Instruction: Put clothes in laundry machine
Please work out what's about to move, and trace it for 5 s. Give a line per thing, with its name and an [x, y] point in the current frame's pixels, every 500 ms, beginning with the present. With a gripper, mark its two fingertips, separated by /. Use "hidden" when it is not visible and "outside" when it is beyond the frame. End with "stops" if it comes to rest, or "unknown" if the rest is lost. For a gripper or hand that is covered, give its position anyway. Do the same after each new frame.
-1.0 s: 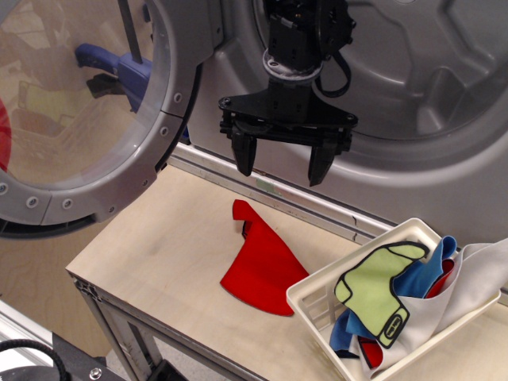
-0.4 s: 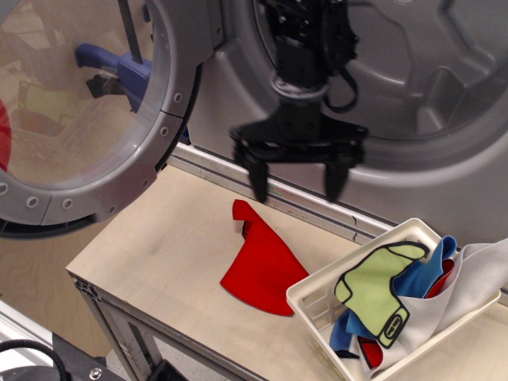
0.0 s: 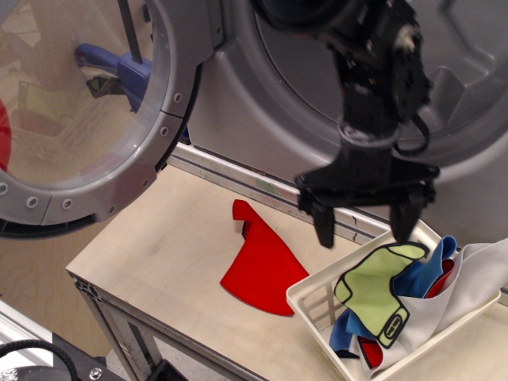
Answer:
green sock with black outline: [379, 289] [379, 291] [379, 300] [375, 311] [369, 315] [367, 236] [363, 163] [387, 103] [403, 87] [395, 90] [387, 94]
bright blue cloth: [418, 275] [418, 275] [418, 275] [411, 273] [405, 271] [400, 237] [393, 175] [411, 110] [415, 86] [409, 82] [403, 78]
white plastic laundry basket: [391, 306] [391, 306] [391, 306] [390, 306] [386, 307] [379, 299] stops
white cloth: [444, 302] [444, 302] [442, 301] [439, 294] [433, 289] [426, 286] [422, 281] stops
red cloth with black trim: [405, 314] [405, 314] [403, 313] [398, 310] [393, 306] [393, 304] [389, 294] stops
blue cloth with dark trim: [352, 329] [352, 330] [352, 331] [350, 333] [345, 329] [343, 316] stops
black robot gripper: [326, 247]/[402, 242] [352, 290]/[418, 268] [354, 317]/[414, 284] [359, 330]/[404, 297] [370, 317]/[379, 311] [367, 231]/[379, 225] [364, 154]/[379, 146] [384, 92]/[396, 85] [399, 74]/[411, 67] [382, 89]/[417, 67] [364, 104]/[423, 67]

